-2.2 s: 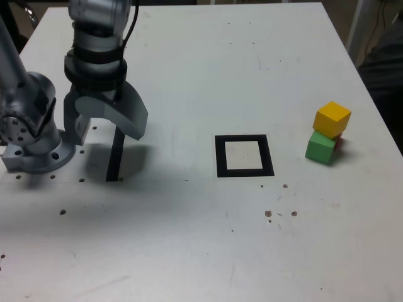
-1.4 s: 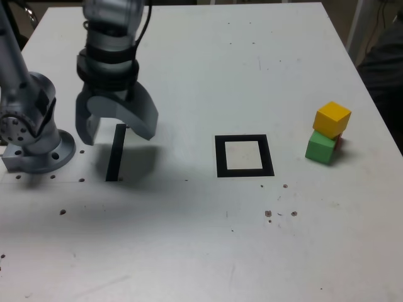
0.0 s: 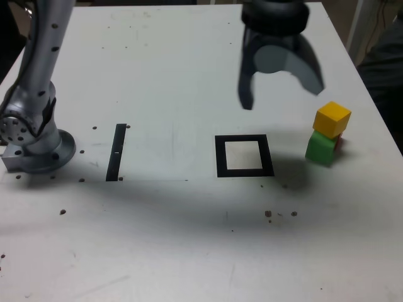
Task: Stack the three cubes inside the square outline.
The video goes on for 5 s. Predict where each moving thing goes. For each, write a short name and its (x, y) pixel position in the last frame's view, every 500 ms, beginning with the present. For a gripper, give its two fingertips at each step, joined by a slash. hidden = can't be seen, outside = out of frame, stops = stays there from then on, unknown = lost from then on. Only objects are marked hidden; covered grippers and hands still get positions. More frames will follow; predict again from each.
yellow cube: (332, 120) (332, 120) (332, 120) (332, 120) (330, 120) (304, 122) (259, 118) (249, 116) stops
gripper: (312, 110)/(251, 101) (385, 99)/(318, 99) outside/(366, 97) outside/(385, 108) outside/(369, 122) outside/(349, 125) outside/(342, 124) (384, 119)/(326, 115) (371, 134)/(316, 122) (361, 145)/(312, 131) (350, 138)/(321, 130)

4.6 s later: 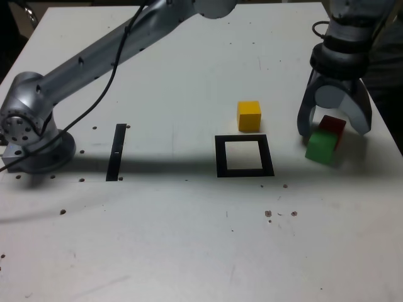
red cube: (330, 132) (330, 132) (328, 132) (327, 132) (305, 121) (283, 110) (263, 110) (248, 126) (247, 139) (246, 148) (246, 150)
gripper: (357, 146)/(312, 133) (343, 136)/(321, 130) (335, 132)/(322, 129) (334, 131)/(323, 128) (336, 119)/(325, 117) (303, 104)/(290, 101) (263, 107)/(250, 104) (253, 124)/(240, 122) (250, 138)/(237, 136) (251, 145)/(238, 144) (284, 150)/(232, 144)

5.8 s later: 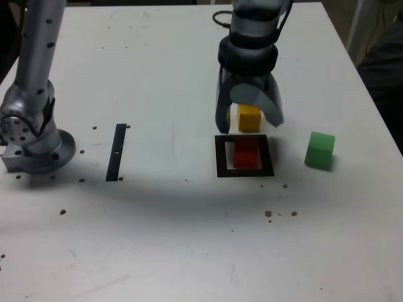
yellow cube: (249, 116) (249, 116) (249, 116) (249, 116) (247, 116) (244, 107) (244, 117) (246, 127) (247, 132) stops
gripper: (281, 133)/(227, 126) (277, 113)/(227, 105) (267, 122)/(229, 114) (245, 121)/(234, 118) (247, 121)/(236, 119) (249, 111)/(237, 108) (248, 124)/(234, 121) (250, 135)/(236, 131) (276, 145)/(236, 135) (285, 149)/(230, 134) (282, 111)/(226, 99)

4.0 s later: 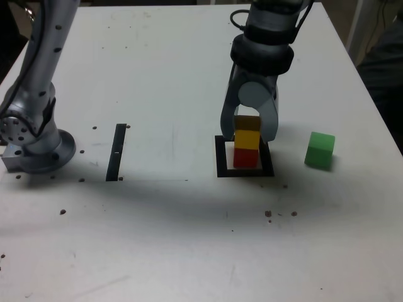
green cube: (320, 150) (320, 150) (320, 150) (320, 150) (320, 150) (320, 150) (320, 150) (318, 150) (313, 138) (297, 124) (273, 114)
gripper: (281, 146)/(235, 134) (285, 148)/(230, 134) (283, 108)/(227, 96) (336, 89)/(276, 79) (352, 126)/(295, 111) (352, 156)/(300, 139) (319, 154)/(305, 150) (320, 155)/(307, 151) (319, 154)/(305, 150) (301, 109)/(286, 105) (271, 104)/(255, 101)

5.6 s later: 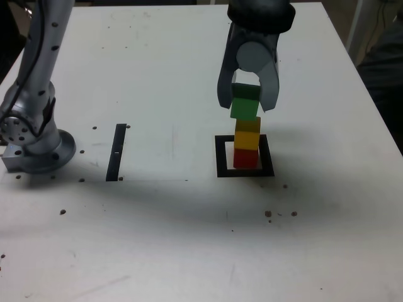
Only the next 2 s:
green cube: (245, 102) (248, 107) (250, 111) stops
gripper: (249, 109)/(235, 105) (252, 112)/(237, 109) (280, 123)/(239, 113) (293, 125)/(236, 110) (284, 97)/(224, 86)

